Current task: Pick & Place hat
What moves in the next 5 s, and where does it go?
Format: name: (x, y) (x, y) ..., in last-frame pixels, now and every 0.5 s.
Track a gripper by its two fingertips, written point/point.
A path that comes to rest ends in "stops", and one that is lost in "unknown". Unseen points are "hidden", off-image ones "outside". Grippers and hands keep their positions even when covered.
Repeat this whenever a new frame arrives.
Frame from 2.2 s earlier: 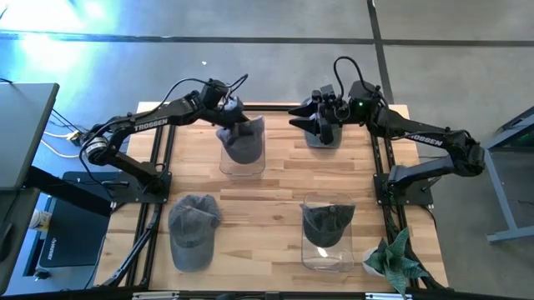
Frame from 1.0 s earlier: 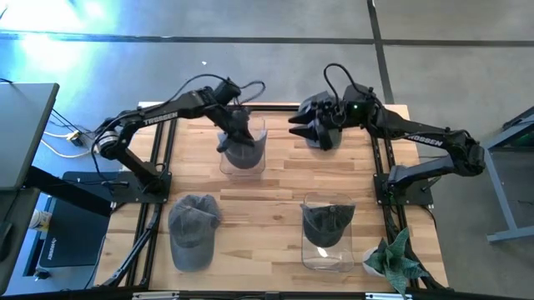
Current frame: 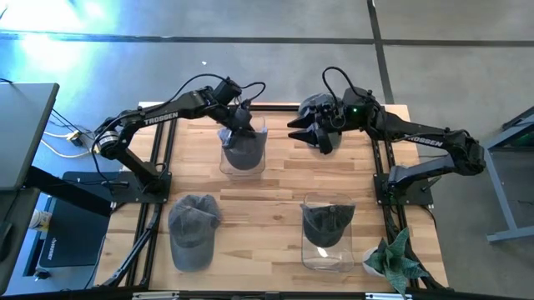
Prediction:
robot's left gripper: (256, 135)/(255, 137) (256, 131)/(254, 138) (258, 122)/(256, 133) (247, 108)/(249, 119) (245, 127)/(248, 136) (277, 141)/(281, 151) (281, 146)/(286, 155) (281, 148)/(285, 157) (282, 151)/(284, 162) stops
robot's right gripper: (289, 135)/(288, 126) (289, 135)/(288, 126) (289, 135)/(288, 126) (289, 135)/(288, 126) (319, 118)/(324, 111) (328, 135)/(335, 130) (327, 108)/(334, 100) (329, 107)/(336, 96) (323, 102)/(328, 90) (323, 105)/(327, 95) (325, 102)/(325, 102)

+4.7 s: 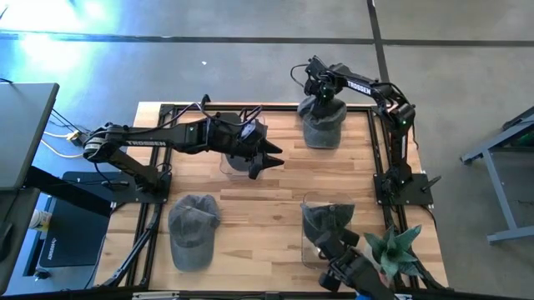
dark gray baseball cap: (322, 121) (325, 120) (312, 115) (301, 137) (298, 148) (300, 162) (300, 165) (302, 156) (300, 149) (296, 148) (296, 146)
robot's left gripper: (282, 153)/(284, 163) (282, 146)/(285, 157) (289, 116)/(292, 130) (301, 116)/(303, 134) (305, 123)/(308, 144) (309, 149)/(308, 153) (308, 155)/(308, 155) (308, 146)/(308, 146) (308, 135)/(308, 136) stops
robot's right gripper: (321, 104)/(323, 101) (326, 98)/(326, 97) (324, 106)/(324, 106) (316, 120)/(316, 120) (311, 130)/(311, 130) (310, 133)/(309, 133) (313, 133)/(312, 129) (338, 118)/(340, 108) (337, 157)/(332, 150) (338, 131)/(329, 116) (333, 130)/(334, 111)

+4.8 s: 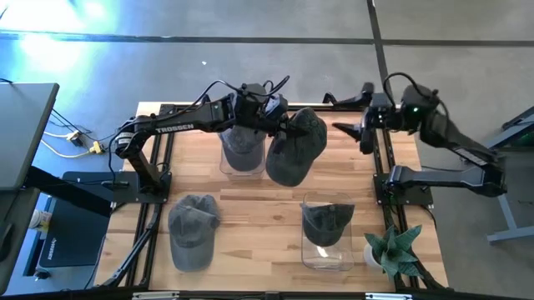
dark gray baseball cap: (296, 147) (297, 146) (305, 151) (315, 160) (310, 162) (307, 166) (305, 169) (309, 169) (311, 167) (311, 168) (305, 164)
robot's left gripper: (306, 133)/(306, 133) (306, 129)/(306, 129) (310, 134)/(309, 136) (310, 124)/(306, 143) (319, 139)/(313, 159) (294, 172)/(284, 176) (307, 151)/(303, 154) (307, 123)/(296, 137) (320, 122)/(315, 141) (317, 156)/(304, 168) (311, 160)/(307, 163)
robot's right gripper: (331, 125)/(332, 106) (318, 142)/(318, 124) (315, 144)/(315, 142) (330, 159)/(330, 159) (323, 158)/(323, 157) (325, 157)/(324, 157) (324, 156)/(324, 156) (324, 154)/(324, 154) (324, 154)/(323, 153) (324, 155)/(324, 155) (329, 159)/(328, 159)

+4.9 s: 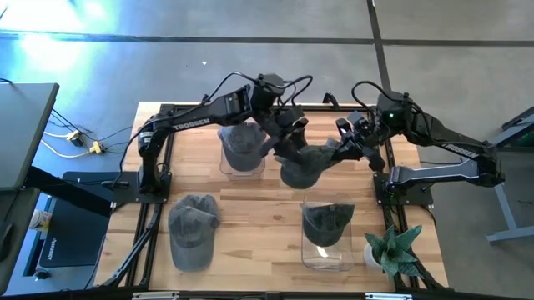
dark gray baseball cap: (306, 164) (299, 165) (292, 165) (296, 170) (286, 171) (287, 166) (291, 164) (291, 174) (312, 173) (327, 168) (325, 181)
robot's left gripper: (311, 159)/(305, 164) (305, 152)/(304, 153) (302, 149)/(301, 149) (302, 149)/(302, 150) (300, 151)/(300, 151) (300, 152)/(299, 152) (300, 151)/(300, 151) (301, 148)/(301, 148) (308, 146)/(299, 150) (331, 128)/(324, 143) (337, 148)/(327, 160)
robot's right gripper: (328, 159)/(328, 158) (331, 161)/(329, 159) (326, 167)/(316, 151) (336, 181)/(324, 168) (319, 171)/(310, 155) (341, 186)/(324, 174) (318, 173)/(307, 154) (313, 173)/(313, 173) (334, 171)/(334, 170) (332, 162)/(332, 162) (335, 171)/(335, 171)

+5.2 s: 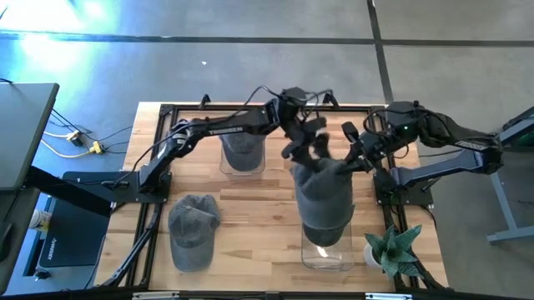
dark gray baseball cap: (324, 192) (320, 179) (325, 175) (328, 172) (320, 172) (314, 171) (317, 172) (323, 174) (329, 177) (331, 178) (320, 175)
robot's left gripper: (332, 165)/(319, 171) (312, 170)/(293, 172) (326, 159)/(311, 168) (324, 170)/(317, 176) (319, 163)/(318, 164) (319, 159)/(318, 161) (320, 153)/(319, 155) (318, 157)/(315, 159) (326, 161)/(319, 173) (323, 172)/(322, 173) (316, 163)/(316, 163)
robot's right gripper: (336, 173)/(336, 172) (345, 162)/(345, 162) (342, 160)/(342, 160) (341, 152)/(341, 152) (349, 169)/(348, 168) (338, 166)/(333, 152) (332, 171)/(328, 167) (330, 166)/(329, 165) (336, 163)/(336, 163) (348, 166)/(348, 166) (346, 178)/(338, 167)

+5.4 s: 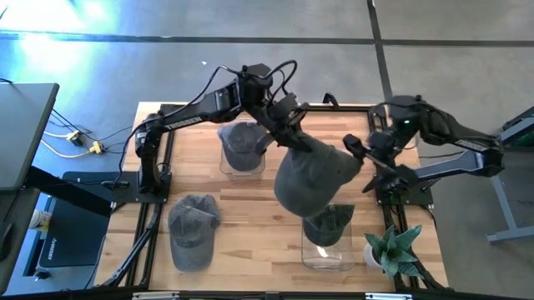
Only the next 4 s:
dark gray baseball cap: (315, 174) (319, 172) (325, 171) (331, 173) (328, 169) (325, 170) (323, 170) (321, 183) (319, 215)
robot's left gripper: (312, 150)/(311, 150) (311, 151)/(311, 151) (318, 160)/(309, 166) (313, 160)/(309, 163) (321, 158)/(321, 158) (322, 157)/(322, 157) (322, 157)/(322, 157) (319, 174)/(312, 178) (305, 219)/(305, 219)
robot's right gripper: (363, 193)/(348, 183) (341, 171)/(338, 167) (340, 166)/(340, 166) (352, 166)/(352, 165) (346, 167)/(346, 166) (344, 173)/(333, 161) (332, 157)/(331, 156) (341, 177)/(341, 177) (333, 220)/(333, 219)

